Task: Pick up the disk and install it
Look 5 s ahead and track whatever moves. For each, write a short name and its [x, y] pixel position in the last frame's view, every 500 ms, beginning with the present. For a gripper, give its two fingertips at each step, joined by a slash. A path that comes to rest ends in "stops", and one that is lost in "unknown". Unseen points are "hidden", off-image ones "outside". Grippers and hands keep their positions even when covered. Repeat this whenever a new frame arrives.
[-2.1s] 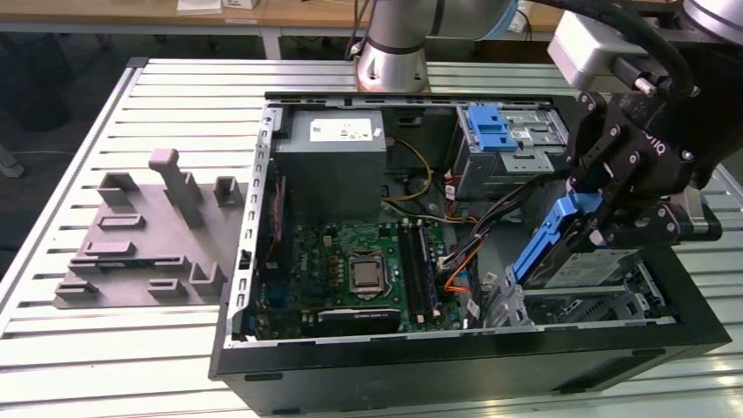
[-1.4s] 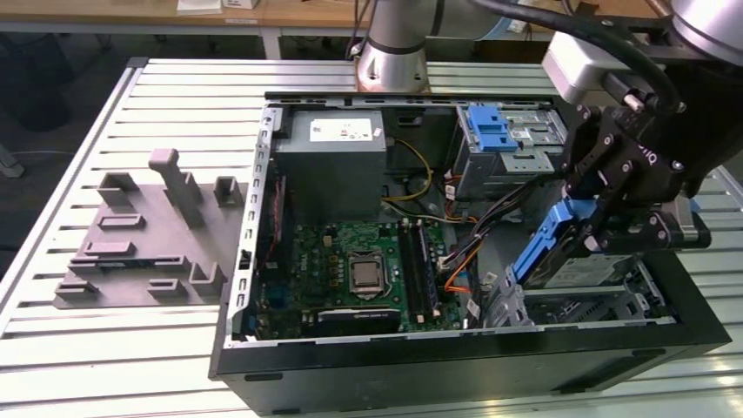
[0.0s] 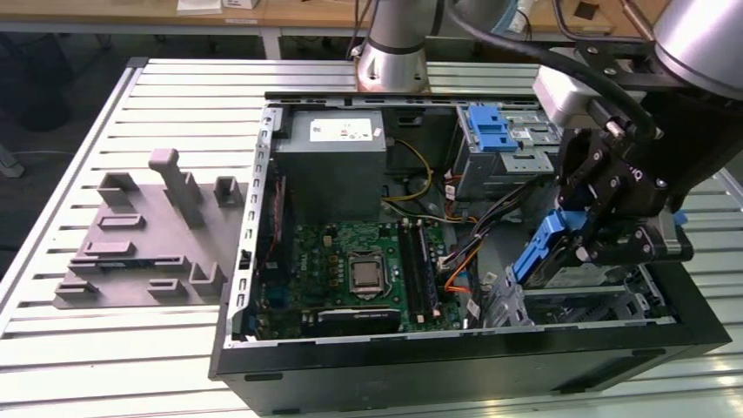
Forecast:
hard drive in blue caddy: [577, 265] [575, 268] [572, 271] [569, 274] [566, 277] [563, 281] [562, 283] [561, 284] [557, 291] [550, 301] [550, 301]
gripper: [556, 233]/[567, 259] [554, 236]/[565, 262] [552, 239]/[563, 264] [549, 243]/[560, 268] [547, 246]/[557, 271] [544, 249]/[554, 274] [543, 252]/[552, 276] [542, 252]/[552, 277] [542, 252]/[552, 278] [541, 250]/[553, 280] [544, 258]/[549, 272]

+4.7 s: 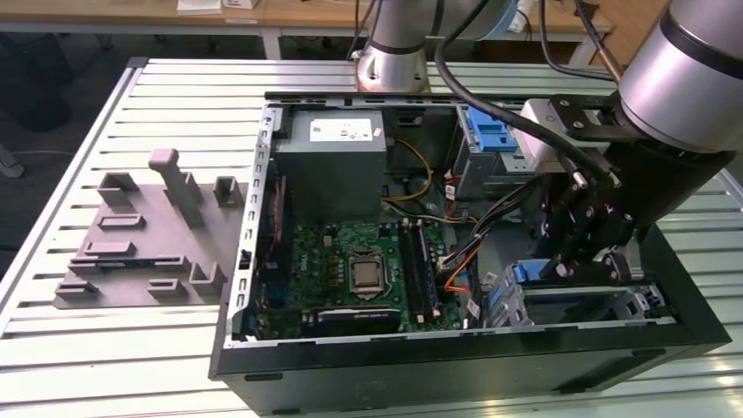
gripper: [542, 253]/[552, 277] [545, 261]/[548, 269] [546, 265]/[547, 265] [546, 265]/[547, 265] [546, 265]/[547, 265] [550, 265]/[550, 265] [562, 264]/[562, 265] [569, 264]/[570, 264] [574, 258]/[574, 258] [581, 251]/[581, 252] [590, 249]/[590, 249]

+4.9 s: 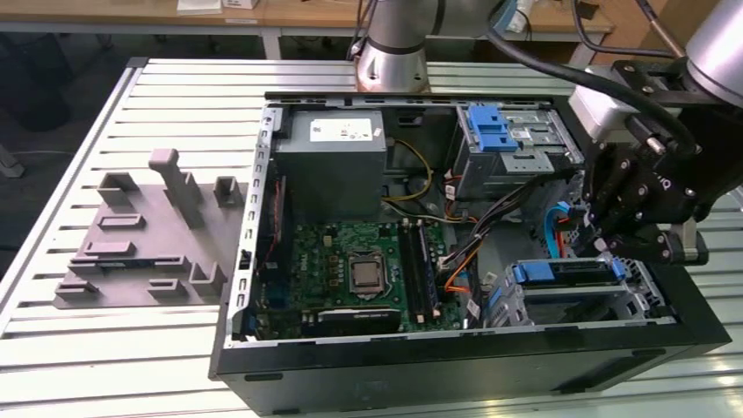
gripper: [587, 249]/[587, 250] [601, 245]/[601, 246] [609, 240]/[609, 241] [611, 235]/[611, 236] [609, 231]/[609, 232] [604, 223]/[604, 223] [603, 221]/[604, 221] [603, 221]/[604, 222] [602, 221]/[608, 232] [598, 218]/[604, 229] [592, 212]/[599, 222]

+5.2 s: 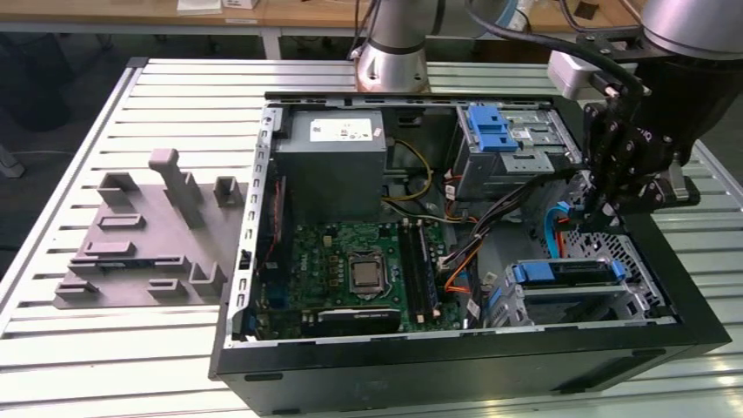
gripper: [591, 211]/[597, 221] [589, 214]/[595, 224] [587, 215]/[593, 225] [588, 219]/[594, 229] [590, 222]/[593, 227] [590, 222]/[593, 227] [590, 222]/[593, 227] [588, 223]/[591, 228] [588, 228]/[591, 232] [590, 236]/[593, 240] [590, 236]/[593, 241]

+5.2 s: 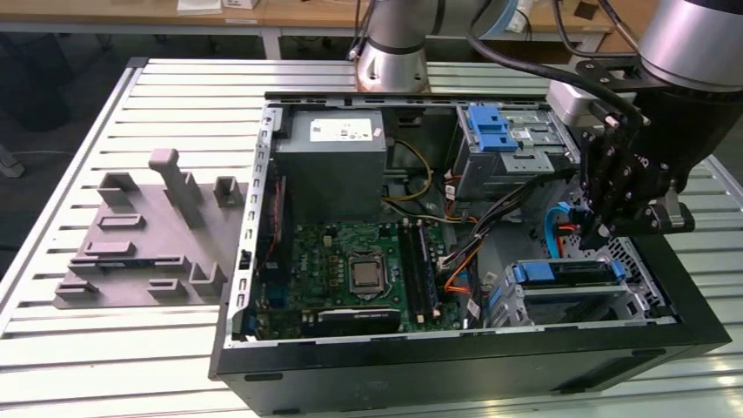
gripper: [590, 236]/[593, 241] [591, 238]/[594, 243] [592, 245]/[595, 250] [591, 248]/[594, 253] stops

